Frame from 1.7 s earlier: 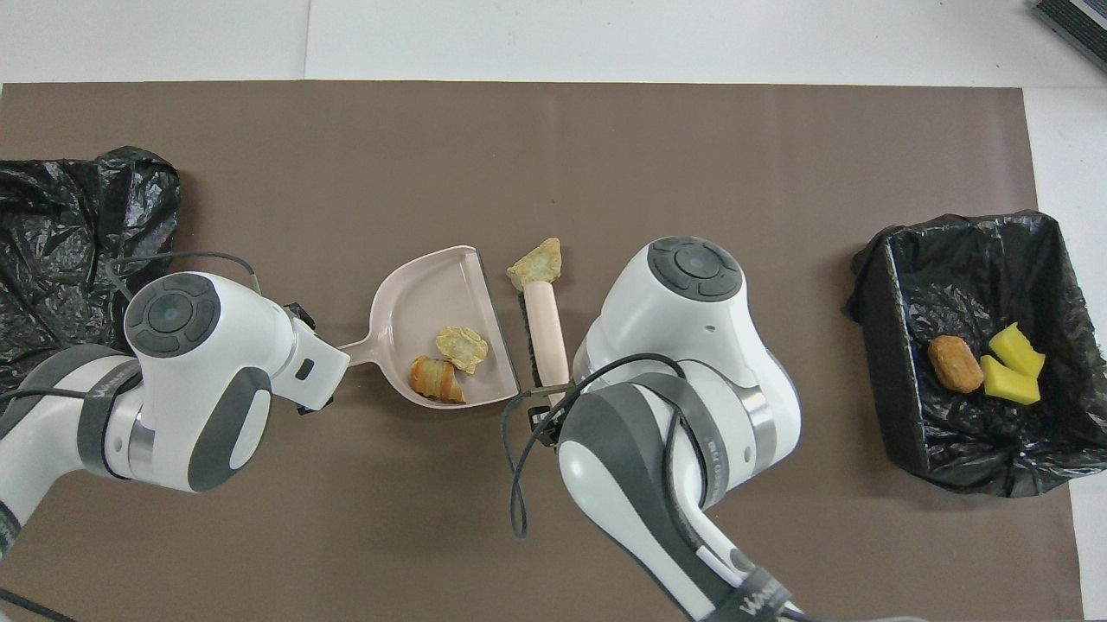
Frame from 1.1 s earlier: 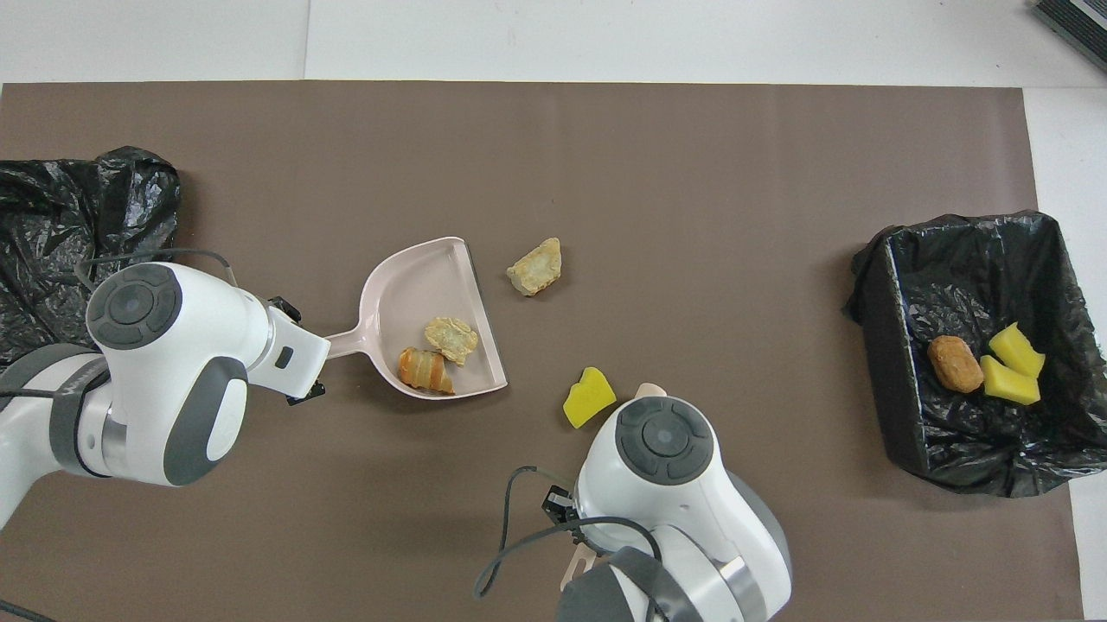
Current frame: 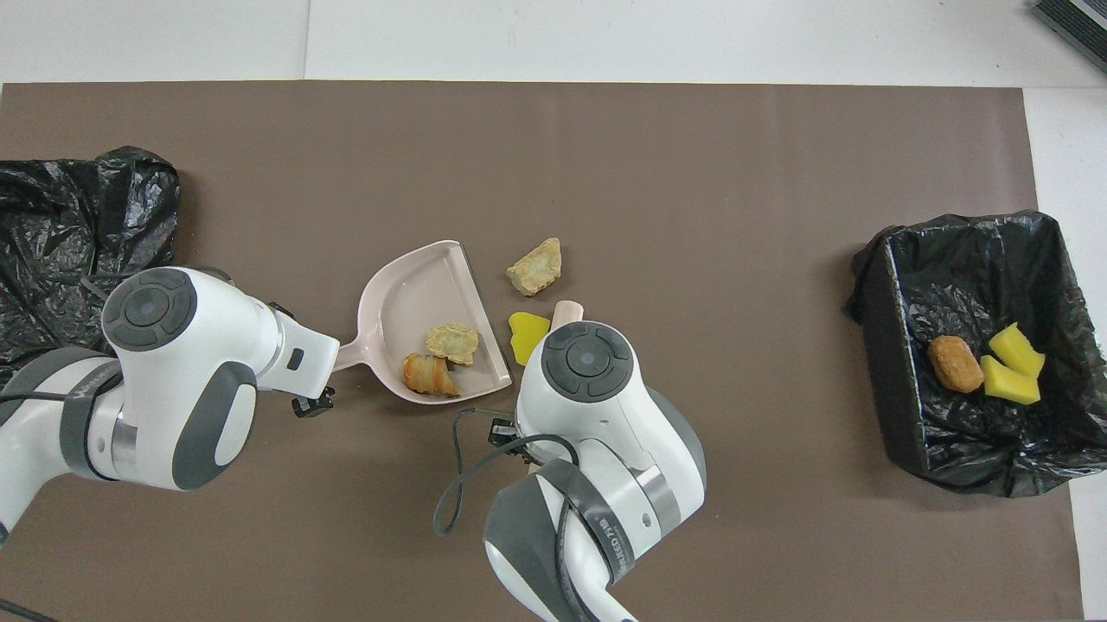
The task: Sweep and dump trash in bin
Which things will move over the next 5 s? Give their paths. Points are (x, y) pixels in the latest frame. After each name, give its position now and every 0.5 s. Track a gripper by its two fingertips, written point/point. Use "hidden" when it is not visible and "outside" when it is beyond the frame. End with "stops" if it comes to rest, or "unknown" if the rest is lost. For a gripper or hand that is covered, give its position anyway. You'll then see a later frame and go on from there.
pink dustpan: (422, 327) (422, 327) (422, 327) (422, 327) (419, 324) (407, 312) (343, 277) (206, 255) (66, 246) (2, 267) (0, 283)
beige hand brush: (540, 406) (607, 361) (625, 340) (551, 364) (517, 382) (547, 384) (552, 439) (512, 487) (483, 513) stops
yellow sponge piece: (529, 339) (529, 339) (529, 339) (495, 347) (457, 356) (430, 353) (371, 318) (240, 301) (102, 297) (25, 314) (19, 322)
pale pastry wedge: (536, 266) (536, 266) (536, 266) (488, 288) (436, 306) (404, 303) (341, 266) (212, 243) (75, 232) (5, 238) (0, 289)
golden-brown croissant piece: (429, 375) (430, 374) (431, 373) (428, 374) (410, 354) (381, 319) (316, 286) (179, 263) (67, 249) hidden hidden
pale yellow bread chunk: (451, 342) (451, 341) (451, 340) (443, 341) (421, 352) (392, 357) (328, 327) (187, 310) (71, 301) hidden (0, 339)
robot's left gripper: (324, 391)/(302, 342) (319, 376)/(312, 357) (319, 376)/(312, 357) (319, 376)/(312, 357) (319, 376)/(312, 357) (305, 365)/(297, 346) (241, 340)/(230, 321) (84, 318)/(76, 296) outside outside outside
robot's right gripper: (550, 460)/(531, 456) (626, 425)/(607, 427) (659, 372)/(642, 377) (579, 403)/(562, 410) (508, 435)/(490, 439) (582, 424)/(563, 428) (574, 494)/(552, 496) (515, 567)/(494, 568) (496, 570)/(477, 571) (530, 547)/(462, 552) (622, 463)/(544, 484)

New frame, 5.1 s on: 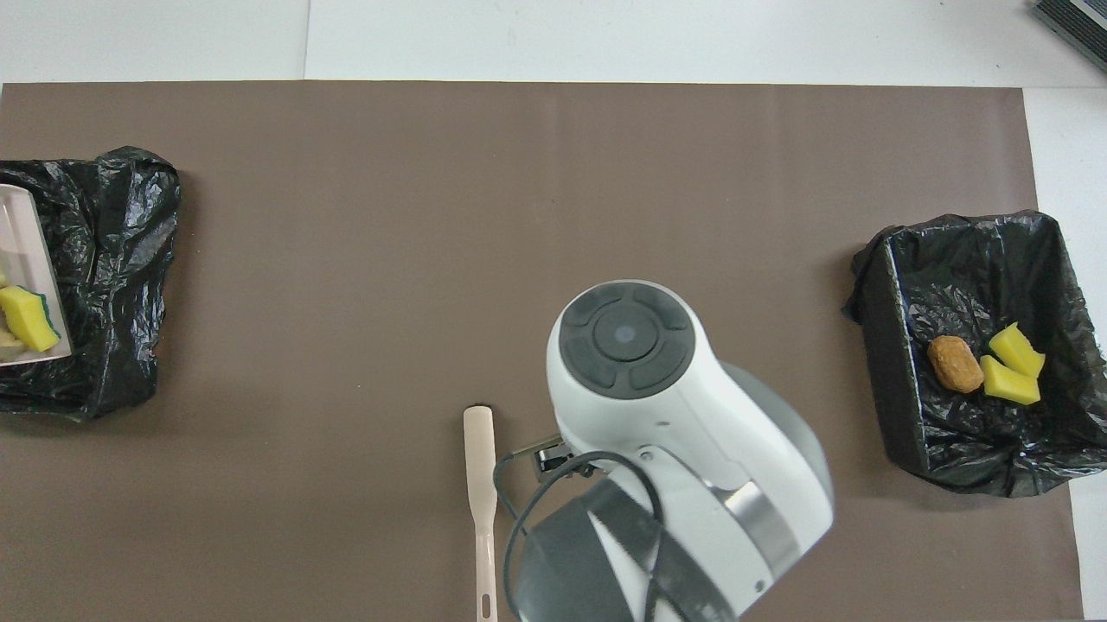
pink dustpan: (0, 280) (0, 294) hidden (0, 233) (73, 200) (255, 214) (474, 241) (525, 256) (533, 265) stops
yellow sponge piece: (26, 318) (80, 309) (80, 308) (80, 308) (80, 308) hidden (80, 308) stops
pale pastry wedge: (0, 289) (38, 275) (37, 273) hidden (36, 273) hidden (36, 273) stops
pale yellow bread chunk: (0, 339) (27, 339) (23, 342) (22, 342) (22, 342) hidden (22, 342) stops
robot's left gripper: outside outside outside outside outside (198, 321)/(173, 315) (461, 334)/(439, 331) (520, 349)/(498, 346) (529, 364)/(508, 361) (510, 339)/(458, 336) (397, 277)/(326, 288)
robot's right gripper: (656, 437)/(577, 462) (800, 348)/(720, 376) (926, 299)/(840, 318) (1051, 274)/(956, 276) (1092, 313)/(994, 311) (1083, 317)/(985, 316) stops

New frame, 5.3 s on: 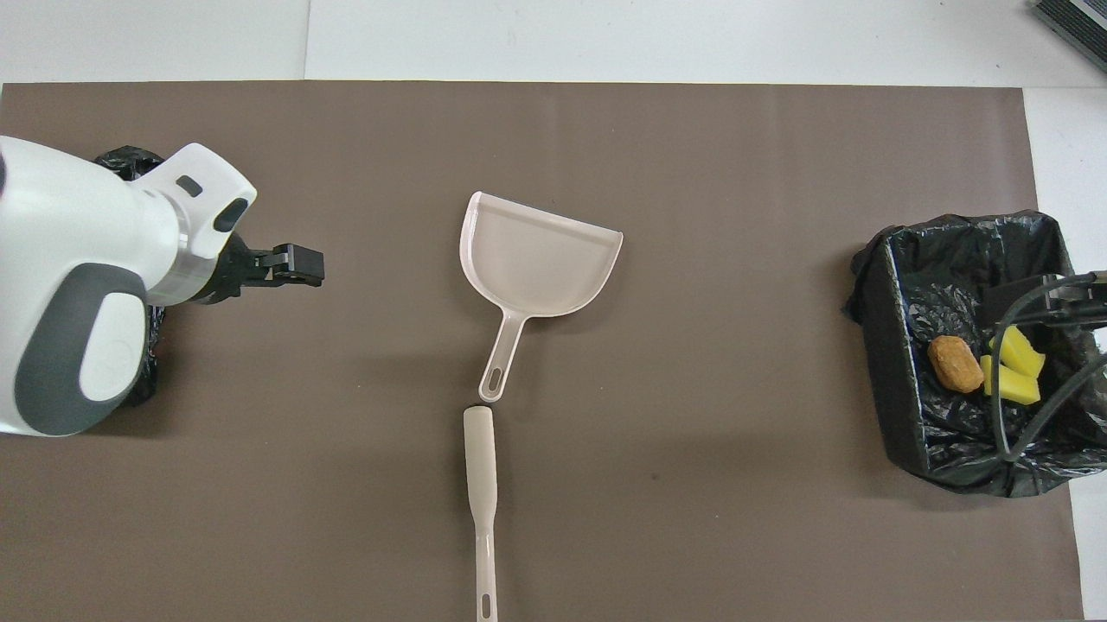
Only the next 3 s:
robot's left gripper: (307, 275)/(232, 285) (195, 315)/(116, 310) (122, 298)/(32, 295) (86, 298)/outside (89, 307)/outside (101, 301)/outside (99, 301)/outside

